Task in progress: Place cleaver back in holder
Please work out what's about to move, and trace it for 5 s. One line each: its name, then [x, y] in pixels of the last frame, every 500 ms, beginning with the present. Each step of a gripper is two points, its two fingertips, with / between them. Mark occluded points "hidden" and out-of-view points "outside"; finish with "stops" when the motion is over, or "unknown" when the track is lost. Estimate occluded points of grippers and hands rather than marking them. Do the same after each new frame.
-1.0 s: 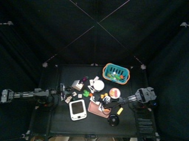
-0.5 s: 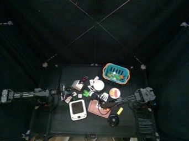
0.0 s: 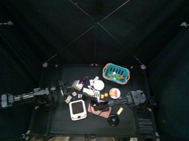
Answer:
toy cleaver: [90, 92] [87, 88] [85, 85] [83, 84] [84, 85] stops
robot's left gripper: [72, 82]/[74, 88] [69, 80]/[72, 84] [68, 81]/[71, 85] [68, 82]/[71, 85] [68, 82]/[71, 85] [68, 82]/[71, 85] [68, 82]/[71, 85] [68, 82]/[72, 85] stops
robot's right gripper: [95, 94]/[95, 91] [92, 87]/[92, 85] [89, 86]/[89, 84] [88, 85]/[87, 83] [88, 86]/[87, 84] [89, 87]/[88, 85] stops

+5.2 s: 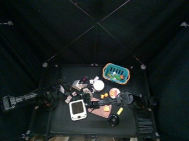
toy cleaver: [84, 86] [84, 86] [84, 86] [84, 86] [84, 86] [84, 86] [83, 86] [83, 86] [82, 85] [81, 85] [81, 85]
robot's left gripper: [70, 83]/[73, 87] [70, 83]/[73, 87] [71, 83]/[74, 87] [73, 84]/[76, 87] [74, 84]/[77, 88] [74, 85]/[77, 88] [75, 85]/[78, 89] stops
robot's right gripper: [90, 86]/[89, 84] [89, 86]/[88, 84] [89, 87]/[88, 85] [89, 87]/[88, 85] [89, 87]/[88, 85] [88, 87]/[88, 85] [88, 87]/[87, 85] [87, 86]/[86, 85] [87, 86]/[86, 84] [84, 86]/[84, 84] [82, 87]/[81, 85]

